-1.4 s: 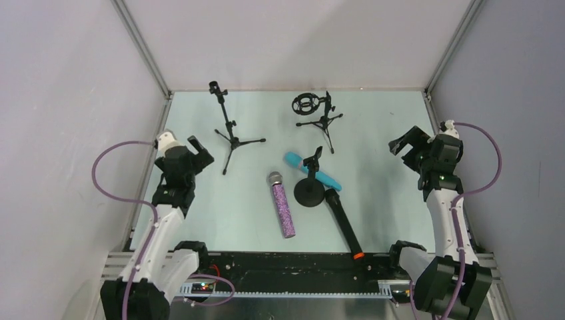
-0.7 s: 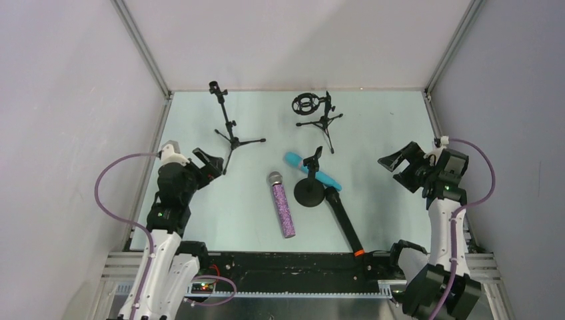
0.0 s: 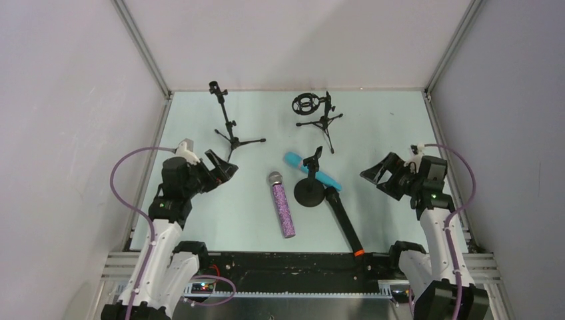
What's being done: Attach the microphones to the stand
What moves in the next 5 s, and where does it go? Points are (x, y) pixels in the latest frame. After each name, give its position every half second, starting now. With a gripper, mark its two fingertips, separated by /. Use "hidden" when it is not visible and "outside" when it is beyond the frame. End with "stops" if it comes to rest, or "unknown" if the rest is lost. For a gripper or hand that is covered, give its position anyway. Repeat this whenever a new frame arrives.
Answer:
robot's left gripper: (218, 176)/(236, 167) (216, 167)/(234, 159) (219, 169)/(239, 162) (236, 162)/(262, 165) (249, 144)/(277, 157) (271, 136)/(298, 150) (297, 147)/(322, 161) (308, 155)/(332, 167) (309, 160)/(328, 171) (309, 162)/(324, 171) (305, 164)/(316, 174)
robot's right gripper: (362, 173)/(377, 185) (351, 178)/(370, 186) (355, 173)/(372, 184) (344, 179)/(362, 190) stops

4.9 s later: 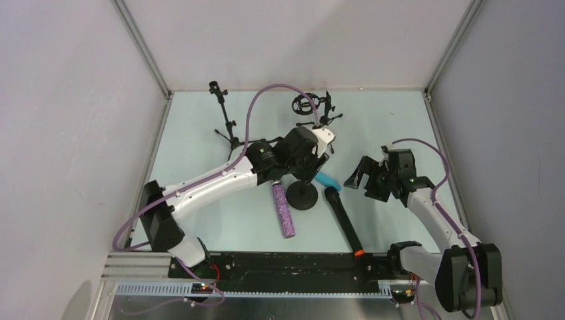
black round-base microphone stand: (303, 185) (303, 189) (304, 193) (305, 197) (305, 197) (302, 197) (298, 198) stops
robot's left gripper: (305, 163)/(316, 174) (305, 165)/(314, 176) (307, 176)/(315, 188) (305, 180)/(312, 195) (298, 169)/(312, 193) (290, 164)/(307, 185) (286, 164)/(302, 184) (289, 164)/(306, 187) (291, 144)/(312, 164) (240, 144)/(263, 142) (239, 177)/(260, 170)
robot's right gripper: (345, 184)/(364, 193) (345, 184)/(364, 193) (344, 184)/(363, 193) (344, 184)/(363, 193) (343, 185)/(362, 194) (343, 186)/(362, 195) (343, 186)/(362, 195) (343, 186)/(362, 195) (342, 186)/(361, 194) (339, 188)/(359, 195) (335, 193)/(356, 199)

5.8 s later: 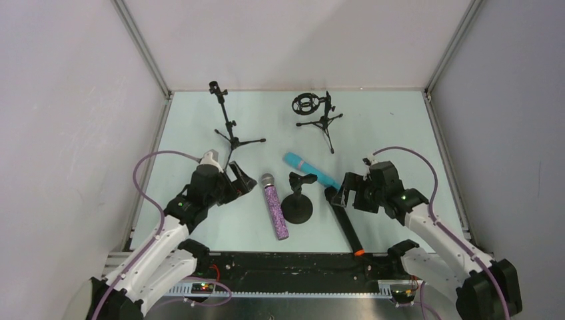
blue microphone: (312, 171) (312, 171) (312, 171) (312, 171) (312, 171) (312, 171) (312, 171) (312, 171) (316, 167) (320, 163) (324, 158)
robot's left gripper: (236, 191)/(255, 182) (242, 207)/(259, 197) (239, 206)/(258, 198) (236, 190)/(256, 186) (240, 175)/(260, 176) (238, 182)/(259, 184) (234, 182)/(255, 184) stops
robot's right gripper: (333, 201)/(354, 206) (336, 210)/(354, 214) (336, 215)/(356, 220) (334, 220)/(354, 226) (334, 223)/(355, 229) (335, 217)/(359, 221) (332, 215)/(355, 215) (330, 209)/(338, 209) (327, 208)/(342, 208) (325, 201)/(344, 202) (327, 211)/(341, 211)

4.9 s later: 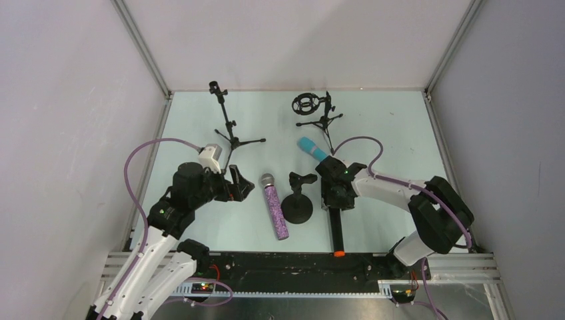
black microphone with orange end: (335, 219) (335, 219) (335, 219) (339, 209) (343, 196) (347, 187) (349, 180) (347, 179) (344, 174) (345, 169) (345, 161)
robot's left gripper: (232, 183)/(253, 184) (232, 183)/(253, 184) (231, 183)/(253, 184) (231, 183)/(253, 184) (231, 182)/(252, 184) (230, 182)/(251, 183) (240, 158)/(259, 163) (261, 130)/(275, 141) (269, 93)/(281, 106) (258, 110)/(274, 131) (280, 144)/(289, 172)
robot's right gripper: (326, 208)/(342, 208) (329, 211)/(338, 211) (329, 212)/(339, 212) (333, 200)/(343, 200) (336, 181)/(346, 180) (339, 172)/(348, 169) (341, 171)/(349, 167) (339, 171)/(348, 167) (335, 167)/(343, 163) (335, 163)/(344, 159) (336, 155)/(345, 150)

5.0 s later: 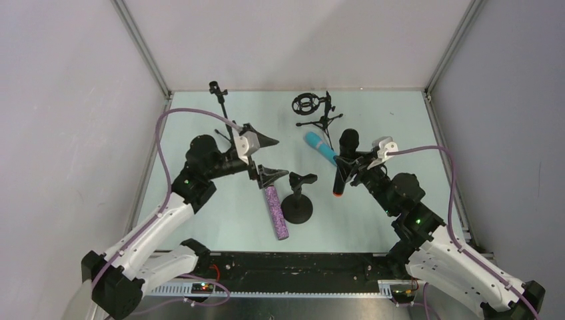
black microphone with orange end: (345, 161) (342, 159) (341, 158) (340, 158) (338, 159) (334, 160) (332, 161) (331, 161) (330, 162) (327, 162) (322, 163)
robot's left gripper: (279, 143)/(289, 170) (289, 157)/(294, 185) (298, 166)/(301, 193) (298, 165)/(303, 190) (298, 168)/(303, 192) (298, 169)/(302, 195) (297, 166)/(302, 194) (297, 166)/(302, 193) (299, 179)/(300, 182) stops
robot's right gripper: (336, 155)/(345, 151) (332, 159)/(341, 151) (330, 157)/(339, 149) (330, 157)/(339, 149) (328, 158)/(336, 150) (324, 159)/(332, 150) (322, 160)/(330, 151) (321, 160)/(329, 152) (321, 160)/(329, 152) (317, 162)/(325, 153) (311, 164)/(318, 154)

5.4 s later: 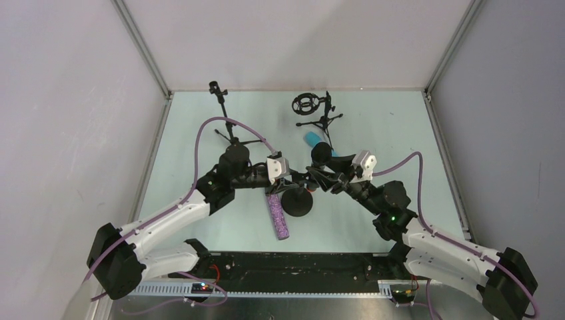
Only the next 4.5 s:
robot's left gripper: (298, 177)/(300, 184) (298, 177)/(299, 184) (296, 166)/(301, 193) (295, 164)/(301, 192) (290, 158)/(298, 186) (277, 147)/(291, 175) (266, 170)/(282, 193) (275, 178)/(287, 202) (286, 173)/(296, 197) (295, 175)/(300, 193)
robot's right gripper: (308, 165)/(315, 156) (306, 164)/(314, 155) (304, 163)/(311, 154) (302, 163)/(310, 153) (297, 170)/(314, 148) (307, 173)/(326, 151) (320, 184)/(339, 165) (320, 189)/(340, 172) stops

